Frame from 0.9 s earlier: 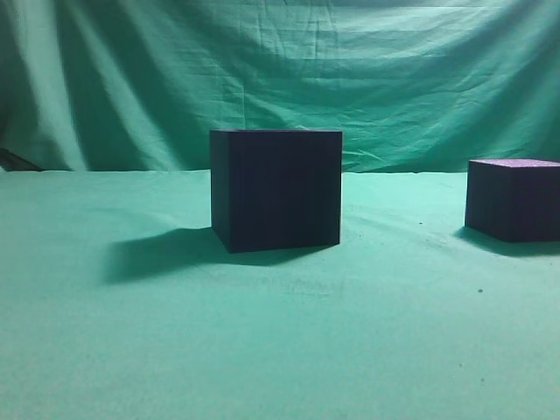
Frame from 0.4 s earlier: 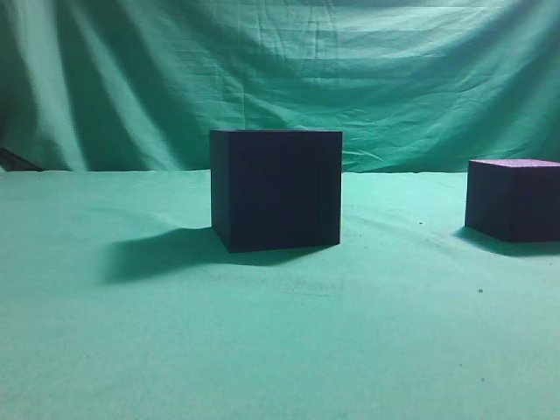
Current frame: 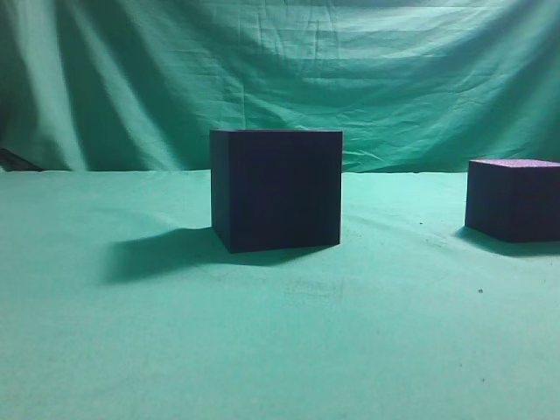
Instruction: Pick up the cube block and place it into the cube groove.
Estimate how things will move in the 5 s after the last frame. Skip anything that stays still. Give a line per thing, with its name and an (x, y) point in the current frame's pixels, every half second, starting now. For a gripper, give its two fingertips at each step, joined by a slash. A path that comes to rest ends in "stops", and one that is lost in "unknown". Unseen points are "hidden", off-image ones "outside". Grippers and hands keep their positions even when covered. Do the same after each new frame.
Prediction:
small purple cube: (519, 199) (519, 199) (519, 199) (519, 199) (519, 199) (519, 199) (493, 177) (384, 81) (324, 47) (316, 80) (307, 112)
large dark cube box: (276, 189) (276, 189) (276, 189) (276, 189) (276, 189) (276, 189) (276, 189) (276, 189) (280, 189) (290, 189) (299, 188)
robot gripper: outside outside outside outside (532, 96)/(557, 96) (471, 154)/(556, 146) (461, 175)/(524, 167) (349, 72)/(416, 69) (287, 36)/(357, 35) (277, 76)/(348, 73) (267, 115)/(340, 110)

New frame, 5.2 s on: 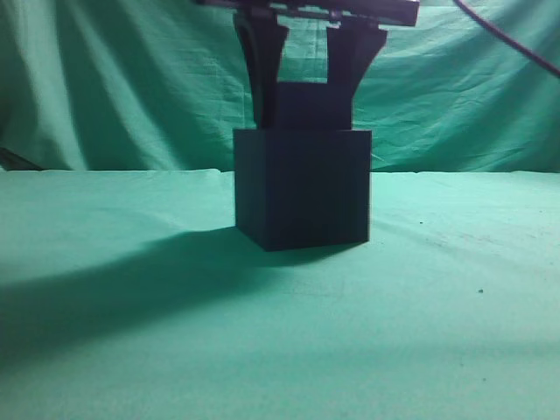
robot gripper: (264, 128)/(338, 122) (255, 111)/(348, 106) (262, 24)/(317, 27) outside outside outside outside outside outside outside outside

